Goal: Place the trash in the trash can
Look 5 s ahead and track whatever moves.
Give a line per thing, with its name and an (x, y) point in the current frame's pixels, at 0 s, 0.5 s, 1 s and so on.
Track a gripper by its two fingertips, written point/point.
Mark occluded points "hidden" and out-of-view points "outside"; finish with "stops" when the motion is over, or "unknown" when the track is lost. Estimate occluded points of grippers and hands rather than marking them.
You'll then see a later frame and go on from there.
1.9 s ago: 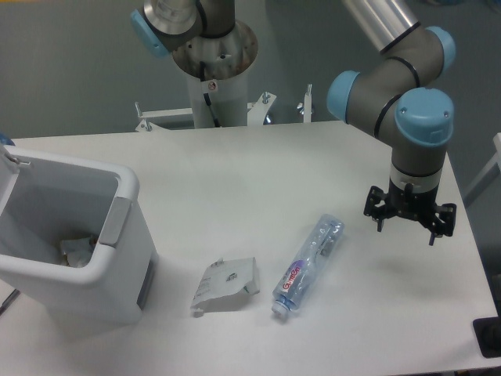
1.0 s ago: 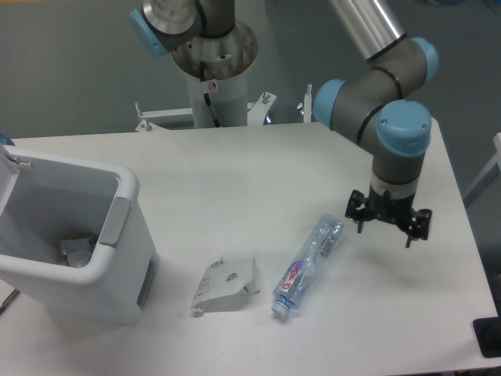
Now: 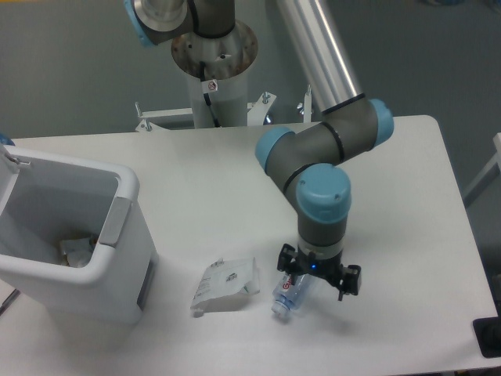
clear plastic bottle: (308, 266) (308, 266) (309, 266) (309, 266) (313, 269) (328, 280) (325, 298) (243, 263) (109, 230) (65, 218) (43, 211)
gripper: (340, 296)/(296, 282) (324, 301)/(282, 286) (315, 303)/(275, 287) (314, 303)/(274, 287) (300, 302)/(290, 298) (326, 317)/(315, 314) (329, 338)/(312, 336) (261, 299)/(241, 293) (70, 250)/(48, 239) outside outside

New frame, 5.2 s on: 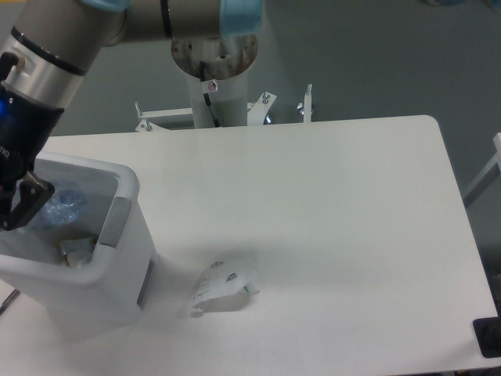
clear plastic bottle: (39, 210) (74, 223) (83, 241) (81, 248) stops
white plastic wrapper: (225, 285) (225, 285) (225, 285) (225, 285) (225, 285) (225, 285) (223, 285) (218, 285) (234, 295) (265, 311) (262, 303)
gripper: outside outside (143, 264)/(74, 234) (309, 274)/(248, 259) (341, 288)/(289, 278) (312, 297)/(266, 284) (257, 291)/(217, 273) (224, 274)/(222, 273) (238, 283)/(238, 283) (270, 298)/(270, 298) (269, 279)/(269, 279)

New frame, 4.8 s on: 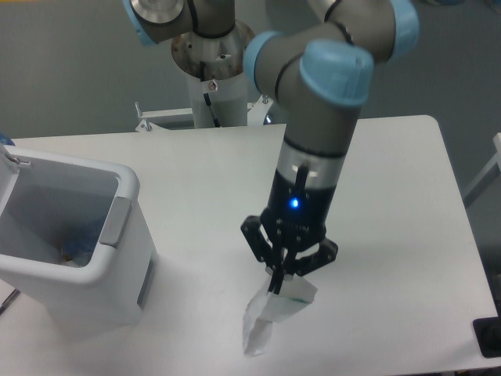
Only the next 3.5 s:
white plastic wrapper: (274, 309) (239, 290) (100, 248) (71, 244) (77, 258) stops
gripper: (278, 287)/(278, 287) (242, 263)/(242, 263) (101, 220)/(101, 220) (46, 183)/(20, 163) (70, 194)/(19, 156) (295, 247)/(235, 227) (429, 238)/(373, 226) (451, 230)/(399, 215)

